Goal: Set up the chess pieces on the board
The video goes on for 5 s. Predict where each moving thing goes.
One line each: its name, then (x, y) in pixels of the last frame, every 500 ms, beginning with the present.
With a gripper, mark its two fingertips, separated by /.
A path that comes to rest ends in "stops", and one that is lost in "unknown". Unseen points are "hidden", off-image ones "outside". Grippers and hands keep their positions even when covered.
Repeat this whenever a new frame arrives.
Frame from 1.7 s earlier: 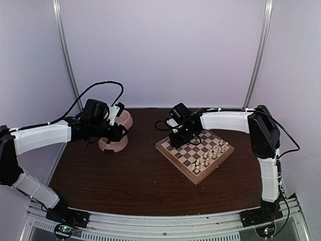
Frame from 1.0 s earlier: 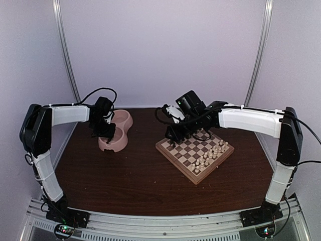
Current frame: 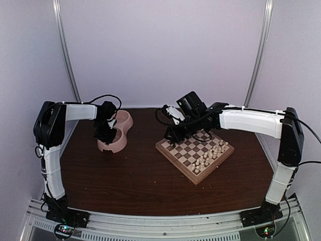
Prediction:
black chess pawn: hidden (109, 142) (115, 139) (130, 135) (145, 132) (148, 131) (154, 131) (165, 135) (169, 147) hidden hidden
robot's left gripper: (107, 141)/(111, 143) (109, 141)/(112, 142) (110, 132)/(113, 132) (126, 128)/(128, 129) (143, 133)/(144, 135) (147, 133)/(148, 135) (147, 135)/(148, 137) (145, 135)/(147, 136) (143, 137)/(144, 138) stops
robot's right gripper: (165, 137)/(170, 135) (166, 136)/(170, 134) (164, 136)/(168, 134) (151, 122)/(156, 123) (148, 127)/(153, 129) (148, 128)/(152, 129) (151, 128)/(152, 128) (170, 131)/(172, 131) (170, 144)/(171, 143) (170, 145)/(171, 144) (172, 143)/(174, 142)

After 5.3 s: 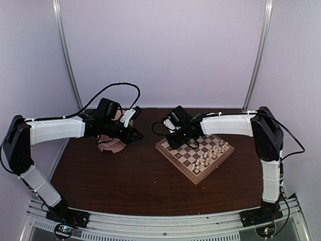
black chess rook: hidden hidden hidden hidden hidden (146, 104) (147, 106) (147, 108) (149, 110) (157, 113) (161, 125)
robot's left gripper: (141, 136)/(142, 137) (140, 136)/(142, 137) (140, 136)/(142, 137) (142, 125)/(144, 125) (145, 108)/(146, 105) (145, 106)/(146, 104) (146, 110)/(146, 107) (147, 110)/(147, 107) (146, 114)/(147, 105) (127, 113)/(133, 107) (132, 125)/(137, 133)
robot's right gripper: (171, 143)/(172, 143) (169, 146)/(170, 145) (166, 148)/(173, 143) (162, 131)/(170, 126) (150, 123)/(158, 116) (146, 117)/(154, 111) (145, 113)/(151, 109) (145, 114)/(149, 110) (148, 113)/(150, 111) (163, 110)/(165, 110) (162, 129)/(164, 129)

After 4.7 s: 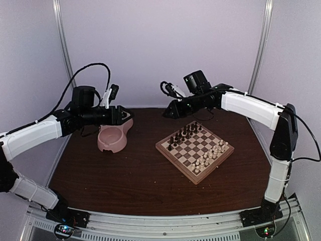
black chess rook: (164, 115) (159, 132) (152, 133) (146, 133) (146, 133) (147, 135) (148, 134) (149, 130) stops
robot's left gripper: (127, 115)/(134, 115) (138, 131)/(140, 142) (143, 133)/(144, 147) (145, 131)/(147, 144) (146, 132)/(147, 141) (146, 134)/(147, 139) (146, 135)/(147, 138) (147, 128)/(148, 131) stops
robot's right gripper: (164, 116)/(166, 115) (161, 132)/(162, 132) (151, 133)/(152, 134) (148, 133)/(150, 133) (148, 133)/(149, 134) (148, 134)/(149, 135) (147, 134)/(149, 135) (150, 130)/(153, 131) (149, 128)/(152, 129) (149, 124)/(153, 126) (149, 124)/(153, 125)

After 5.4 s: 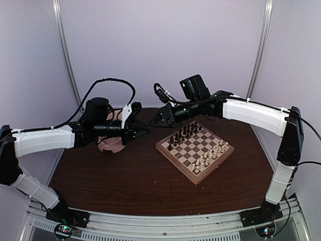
black chess rook: (150, 128) (150, 128) (153, 129) (160, 134) (164, 138) (165, 141) stops
robot's left gripper: (149, 128)/(150, 131) (149, 128)/(150, 131) (149, 128)/(150, 131) (140, 124)/(146, 136) (125, 124)/(135, 134) (115, 126)/(129, 138) (112, 127)/(127, 137) (110, 128)/(125, 138) (109, 129)/(125, 138) (105, 129)/(121, 137) (88, 125)/(106, 131)
robot's right gripper: (149, 124)/(153, 125) (150, 126)/(152, 126) (151, 126)/(152, 127) (159, 126)/(160, 125) (164, 136)/(166, 135) (165, 139)/(167, 138) (165, 140)/(166, 138) (165, 142)/(167, 141) (164, 141)/(168, 137) (169, 133)/(178, 125) (220, 113)/(236, 107)

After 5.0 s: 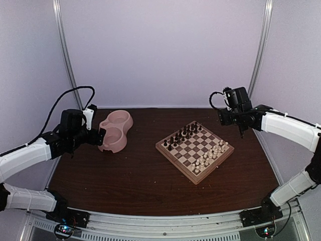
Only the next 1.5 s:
robot's left gripper: (87, 126)/(105, 131) (79, 132)/(98, 136) (76, 135)/(94, 138) (73, 135)/(90, 137)
robot's right gripper: (222, 114)/(239, 109) (244, 132)/(262, 133) (235, 133)/(253, 131) (239, 132)/(256, 132)

